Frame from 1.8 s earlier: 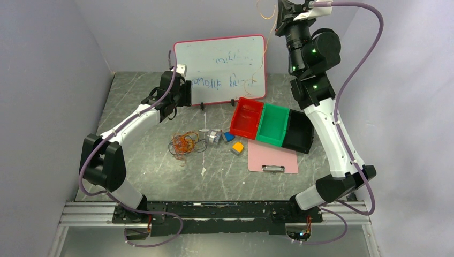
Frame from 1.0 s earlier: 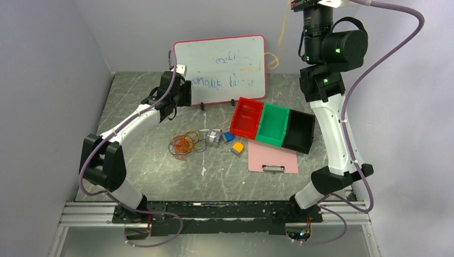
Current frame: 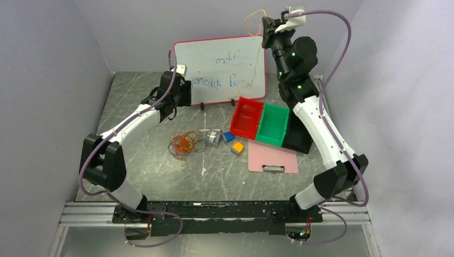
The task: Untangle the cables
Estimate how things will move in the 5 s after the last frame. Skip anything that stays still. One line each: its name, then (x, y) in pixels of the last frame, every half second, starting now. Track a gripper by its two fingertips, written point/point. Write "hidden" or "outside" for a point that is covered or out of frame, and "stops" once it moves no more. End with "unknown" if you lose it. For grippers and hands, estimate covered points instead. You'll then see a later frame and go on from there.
yellow cable: (253, 57) (249, 57) (235, 51) (231, 48) (232, 47) (229, 50) (230, 55) (243, 52) (253, 80) (253, 95) (255, 104)
robot's left gripper: (177, 96)/(189, 98) (177, 96)/(189, 98) (177, 96)/(189, 98) (180, 96)/(197, 99) (201, 86)/(216, 92) (227, 76)/(237, 81) (231, 79)/(232, 79) (247, 52)/(247, 52) (254, 84)/(254, 84) (254, 98)/(255, 98) (245, 111)/(251, 115)
robot's right gripper: (265, 17)/(265, 17) (262, 27)/(262, 27) (237, 12)/(237, 12) (236, 6)/(236, 6) (240, 3)/(240, 3) (237, 7)/(237, 7) (242, 12)/(242, 12) (265, 30)/(265, 30) (271, 59)/(271, 59) (268, 80)/(268, 80) (269, 86)/(269, 86)

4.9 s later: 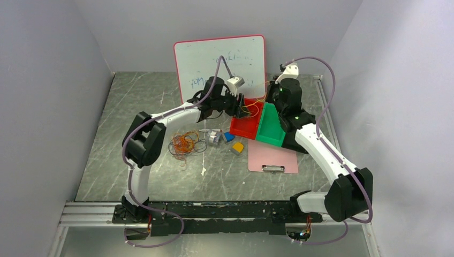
yellow cable: (255, 103) (250, 111) (250, 104) (255, 89) (248, 106) (249, 114) (248, 114) (247, 115) (246, 118) stops
robot's left gripper: (245, 111)/(251, 115) (221, 112)/(231, 117) (206, 112)/(217, 115) (204, 113)/(215, 117) (199, 110)/(211, 113) stops
robot's right gripper: (269, 86)/(269, 86) (268, 88)/(268, 88) (270, 65)/(270, 65) (270, 55)/(270, 55) (262, 79)/(262, 79) (267, 99)/(267, 99) (268, 95)/(268, 95) (254, 104)/(254, 104) (251, 102)/(261, 101) (241, 110)/(248, 109) (237, 121)/(242, 120)

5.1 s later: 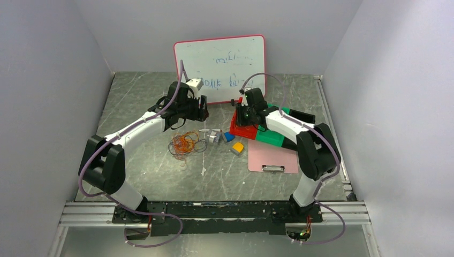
robot's right gripper: (236, 123)/(241, 122) (242, 121)/(243, 120) (239, 110)/(246, 109) (236, 123)/(243, 123) (239, 119)/(243, 120) (238, 114)/(246, 114) (235, 123)/(243, 124) (235, 126)/(243, 127) (233, 122)/(241, 123) (233, 127)/(241, 127) (233, 126)/(241, 127)

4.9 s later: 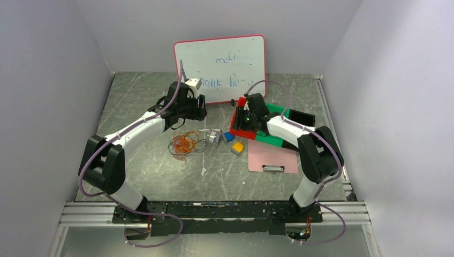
yellow cable: (187, 141) (187, 141) (187, 141) (187, 141) (187, 141) (187, 141) (189, 138) (196, 128) (207, 115) (222, 105) (242, 98)
dark purple cable: (187, 146) (187, 146) (187, 146) (187, 146) (187, 146) (187, 146) (187, 145) (189, 140) (190, 137) (193, 134) (196, 129)
robot's left gripper: (195, 111)/(207, 113) (195, 111)/(206, 113) (178, 118)/(191, 117) (173, 137)/(185, 135) (172, 144)/(185, 142) (173, 144)/(185, 142) (173, 144)/(185, 142) (173, 141)/(184, 139) (179, 138)/(182, 137) (178, 136)/(185, 135) (177, 135)/(184, 134)
robot's right gripper: (233, 127)/(241, 127) (233, 126)/(241, 127) (230, 112)/(238, 111) (197, 124)/(203, 121) (196, 133)/(201, 131) (195, 131)/(197, 131) (200, 119)/(200, 119) (218, 89)/(218, 89) (244, 66)/(244, 66) (270, 50)/(270, 50) (311, 46)/(311, 46)

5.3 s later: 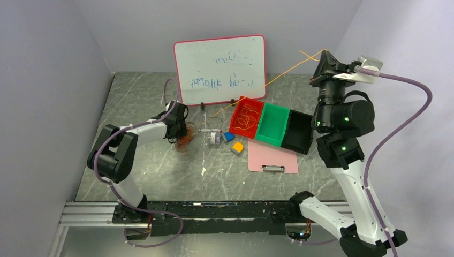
yellow cable: (254, 94) (261, 95) (267, 96) (254, 101) (252, 105) (279, 106) (296, 103) (312, 103) (338, 111) (359, 116) (339, 112)
orange cable: (184, 139) (185, 137) (185, 136) (177, 132) (173, 132) (178, 137) (177, 134) (172, 129) (166, 127) stops
dark purple cable: (195, 131) (193, 132) (192, 133) (184, 130) (181, 130) (187, 136) (185, 135) (180, 131) (176, 126) stops
robot's left gripper: (177, 135)/(184, 133) (176, 134)/(186, 132) (176, 134)/(187, 131) (173, 133)/(174, 133) (165, 126)/(168, 125) (162, 140)/(171, 137) (168, 135)/(169, 135) (162, 131)/(162, 131) (156, 129)/(156, 129) (154, 129)/(156, 128) (148, 125)/(160, 118)
robot's right gripper: (327, 50)/(327, 50) (345, 55)/(345, 55) (358, 60)/(358, 60) (349, 56)/(349, 56) (328, 67)/(328, 67) (370, 67)/(370, 67) (400, 68)/(400, 68) (429, 77)/(429, 77) (453, 87)/(453, 87) (441, 78)/(441, 78) (381, 53)/(381, 53)

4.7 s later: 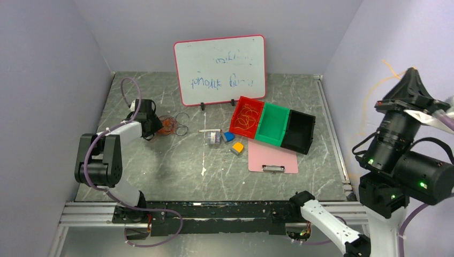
yellow cable: (367, 117) (313, 107) (262, 102) (262, 104) (263, 106) (265, 108) (267, 109) (267, 95) (259, 97) (255, 106) (251, 110)
robot's left gripper: (150, 133)/(159, 127) (151, 119)/(163, 113) (169, 105)/(183, 104) (211, 107)/(221, 113) (240, 122)/(247, 129) (250, 135)/(254, 138) (254, 133)/(254, 133) (254, 104)/(254, 104) (249, 87)/(250, 87) (247, 95)/(247, 95) (239, 101)/(239, 101)
robot's right gripper: (413, 67)/(413, 67) (368, 41)/(368, 41) (295, 26)/(295, 26) (294, 31)/(294, 31) (297, 35)/(297, 35) (297, 37)/(297, 37) (299, 39)/(299, 39) (305, 45)/(305, 45) (288, 70)/(288, 70) (282, 82)/(282, 82) (272, 81)/(272, 81)

